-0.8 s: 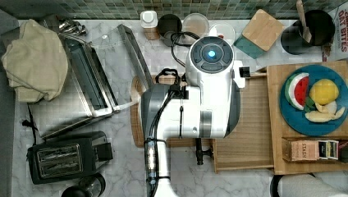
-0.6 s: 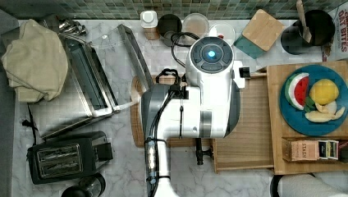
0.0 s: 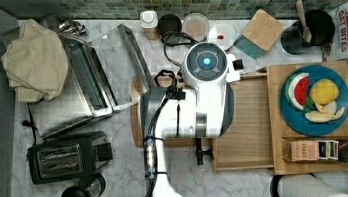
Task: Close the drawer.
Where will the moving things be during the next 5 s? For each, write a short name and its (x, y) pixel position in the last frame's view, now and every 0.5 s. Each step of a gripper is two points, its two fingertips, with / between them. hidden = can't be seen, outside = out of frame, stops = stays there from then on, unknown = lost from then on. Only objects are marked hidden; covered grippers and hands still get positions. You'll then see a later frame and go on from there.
wooden drawer with black handle: (241, 122) (241, 122) (241, 122) (241, 122) (242, 122) (252, 122) (279, 121) (298, 121) (300, 121) stops
gripper: (200, 87)/(196, 85) (182, 93)/(178, 91) (177, 105)/(173, 105) (182, 116)/(178, 116) (188, 110)/(184, 110) (200, 110)/(195, 110) (228, 106)/(223, 107) (254, 104)/(250, 105) stops

